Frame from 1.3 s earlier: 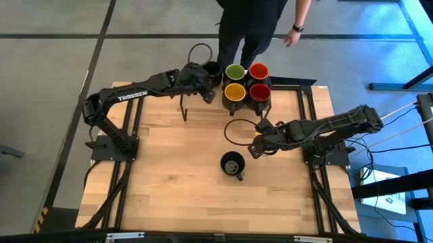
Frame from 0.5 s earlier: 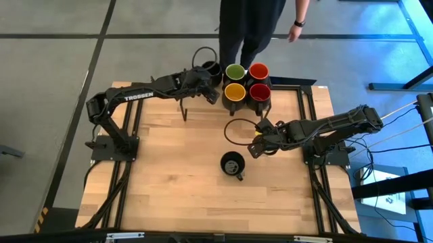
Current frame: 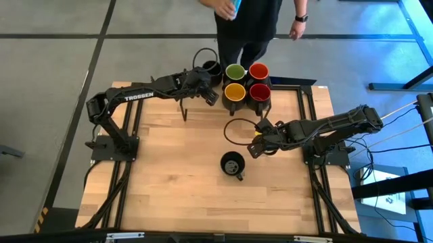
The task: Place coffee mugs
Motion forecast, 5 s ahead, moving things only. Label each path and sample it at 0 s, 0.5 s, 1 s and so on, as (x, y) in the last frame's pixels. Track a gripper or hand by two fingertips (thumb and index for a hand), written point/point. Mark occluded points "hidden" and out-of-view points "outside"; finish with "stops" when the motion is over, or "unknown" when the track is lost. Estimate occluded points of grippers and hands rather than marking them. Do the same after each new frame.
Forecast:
black mug: (212, 74) (207, 74) (203, 75) (200, 76) (206, 78) (213, 79) stops
hand on the left: (231, 3)/(235, 9) outside outside outside outside outside outside outside outside outside (261, 0)/(267, 1)
hand on the right: (290, 35)/(294, 40) (298, 38)/(301, 42) (305, 40)/(308, 45) (309, 41)/(312, 45) (297, 31)/(300, 36) (286, 22)/(288, 27) outside outside outside (285, 9)/(288, 13) outside
robot's left gripper: (208, 85)/(211, 87) (207, 85)/(210, 87) (209, 85)/(210, 86) (210, 89)/(211, 90) (215, 89)/(216, 90) (222, 92)/(222, 93) (218, 89)/(219, 90) (214, 90)/(215, 91) (216, 91)/(216, 92) (214, 89)/(214, 90) (218, 91)/(218, 92)
robot's right gripper: (253, 141)/(260, 136) (252, 141)/(260, 136) (252, 141)/(260, 136) (252, 141)/(260, 136) (251, 140)/(259, 134) (251, 139)/(259, 134) (249, 139)/(257, 134) (244, 139)/(251, 133) (242, 138)/(249, 132) stops

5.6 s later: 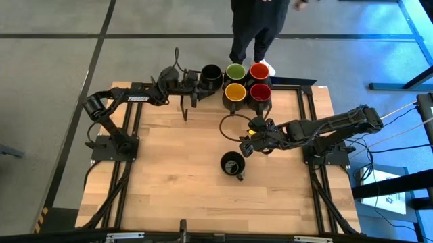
black mug: (233, 165) (233, 165) (233, 165) (233, 165) (233, 165) (233, 165) (234, 163) (216, 161) (209, 124) (208, 105) (210, 102)
hand on the left: outside (284, 0)/(290, 2) (286, 9)/(294, 16) (293, 12)/(300, 22) outside outside outside outside outside outside outside
hand on the right: (294, 7)/(298, 10) (319, 22)/(323, 26) (317, 25)/(320, 28) (309, 28)/(312, 31) (311, 34)/(313, 38) (319, 34)/(322, 38) (318, 28)/(320, 31) (318, 27)/(321, 30) (305, 23)/(308, 26) (289, 27)/(292, 32) (282, 29)/(283, 38)
robot's left gripper: (215, 89)/(215, 92) (208, 89)/(209, 93) (197, 85)/(199, 90) (185, 111)/(186, 116) (178, 126)/(178, 132) (178, 129)/(177, 135) (177, 126)/(178, 131) (175, 127)/(175, 133) (168, 128)/(168, 134) stops
robot's right gripper: (239, 138)/(247, 132) (240, 138)/(246, 132) (240, 139)/(246, 132) (240, 141)/(246, 134) (241, 182)/(247, 175) (238, 184)/(244, 178) (238, 178)/(239, 176) (223, 176)/(225, 174) (206, 134)/(208, 133) (210, 120)/(213, 119) (212, 115)/(214, 114)

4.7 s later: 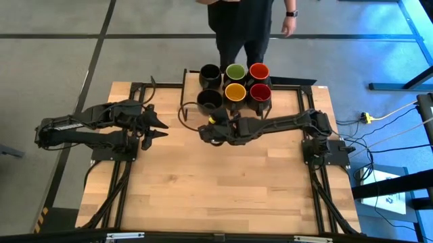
hand on the left: outside outside outside (257, 23)/(258, 36) (241, 36)/(240, 45) (225, 49)/(223, 54) (228, 45)/(225, 51) (231, 42)/(227, 47) (230, 41)/(225, 46) stops
hand on the right: (282, 32)/(285, 37) (282, 27)/(282, 38) (282, 21)/(279, 39) (282, 18)/(277, 39) outside outside outside outside outside outside outside
robot's right gripper: (211, 118)/(213, 117) (212, 115)/(214, 114) (212, 114)/(214, 113) (213, 111)/(216, 110) (213, 110)/(216, 109) (211, 111)/(218, 108) (211, 114)/(221, 110) (213, 132)/(222, 125) (228, 141)/(229, 138) (252, 144)/(252, 144) (272, 144)/(272, 144)

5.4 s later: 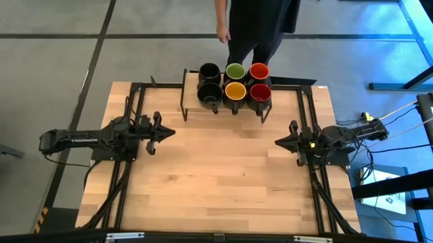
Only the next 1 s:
hand on the left: (229, 38)/(225, 43) (275, 1)/(279, 7) outside
hand on the right: outside (275, 2)/(270, 8) (296, 10)/(297, 16)
robot's right gripper: (275, 144)/(275, 143) (271, 137)/(271, 137) (271, 132)/(271, 132)

